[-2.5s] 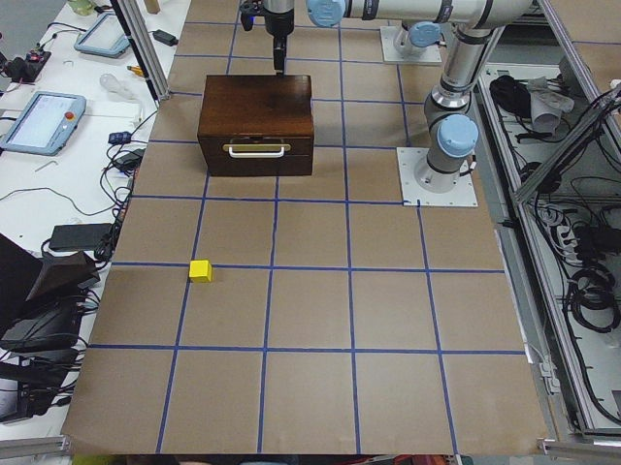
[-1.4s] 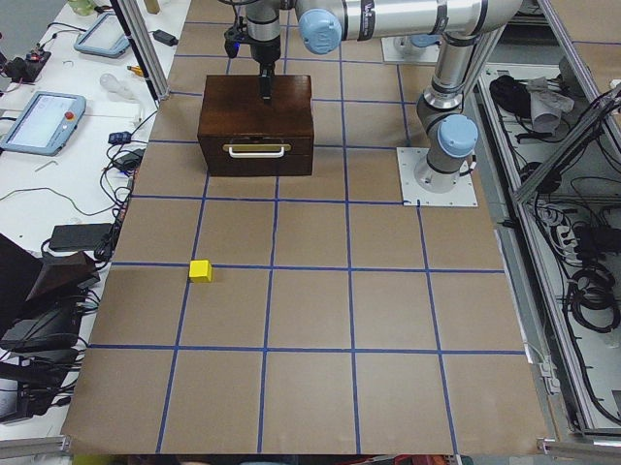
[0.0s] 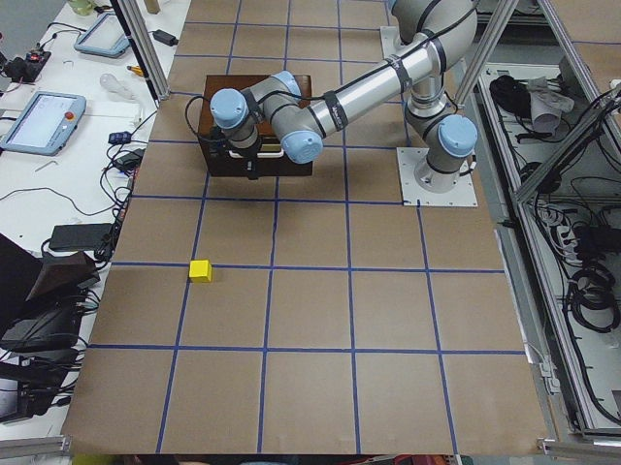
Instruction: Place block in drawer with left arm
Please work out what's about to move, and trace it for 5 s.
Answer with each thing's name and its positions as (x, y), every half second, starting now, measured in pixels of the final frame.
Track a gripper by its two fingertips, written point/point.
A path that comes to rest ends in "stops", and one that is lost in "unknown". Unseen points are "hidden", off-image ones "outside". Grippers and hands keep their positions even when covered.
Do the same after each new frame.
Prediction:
wooden drawer with white handle: (256, 135) (256, 135) (256, 135) (256, 135) (256, 139) (256, 145) (256, 153) (256, 162) (256, 164) stops
robot's left gripper: (258, 175)/(258, 149) (259, 177)/(259, 150) (260, 179)/(259, 153) (261, 181)/(260, 155) (259, 183)/(259, 157) (259, 192)/(259, 165) (261, 204)/(260, 176) (263, 214)/(262, 186) (264, 217)/(262, 189) stops

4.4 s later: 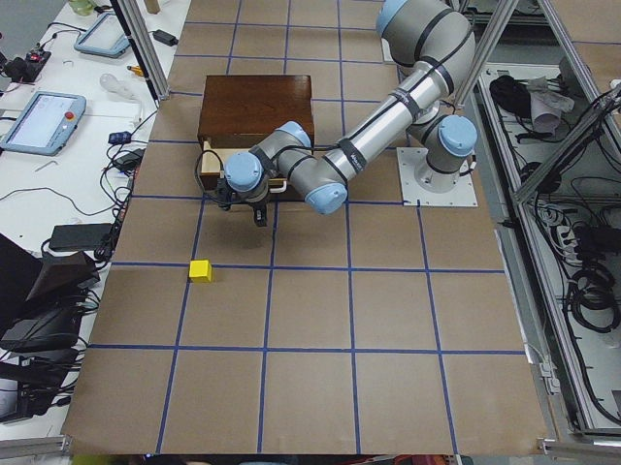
robot's left gripper: (264, 218)/(263, 190) (263, 219)/(261, 191) (257, 218)/(256, 189) (244, 235)/(253, 207) (218, 262)/(241, 240) (202, 275)/(232, 264) (198, 274)/(228, 270) (194, 271)/(224, 269) (190, 271)/(220, 269) (186, 268)/(216, 266) (184, 269)/(214, 268)

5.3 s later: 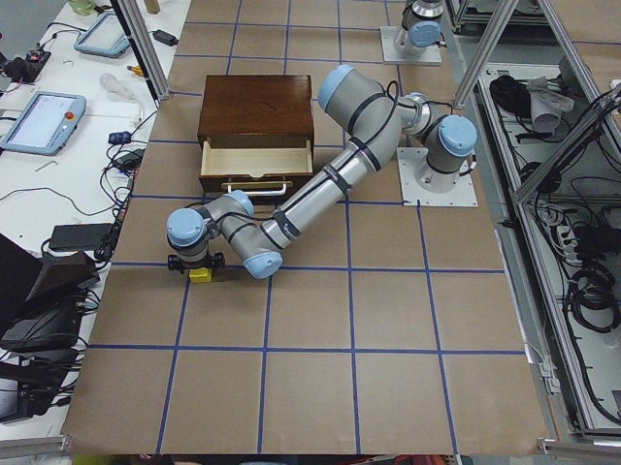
yellow block: (200, 270) (199, 271) (199, 269) (201, 260) (210, 230) (227, 187) (242, 158) (252, 153) (256, 157) (260, 162) (262, 165)
robot's left gripper: (185, 270)/(215, 269) (187, 272)/(216, 270) (191, 272)/(209, 272) (193, 266)/(210, 265) (204, 234)/(222, 231) (220, 187)/(237, 182) (240, 156)/(257, 152) (246, 156)/(263, 153) (250, 163)/(266, 161) (253, 166)/(270, 164) (247, 164)/(273, 160)

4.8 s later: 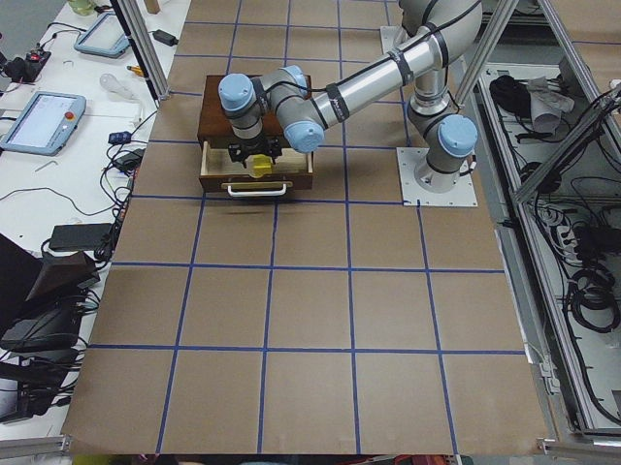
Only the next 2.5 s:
robot's left gripper: (248, 166)/(274, 162) (247, 157)/(273, 150) (253, 133)/(274, 116) (265, 101)/(278, 81) (286, 85)/(289, 65) (290, 75)/(293, 56)

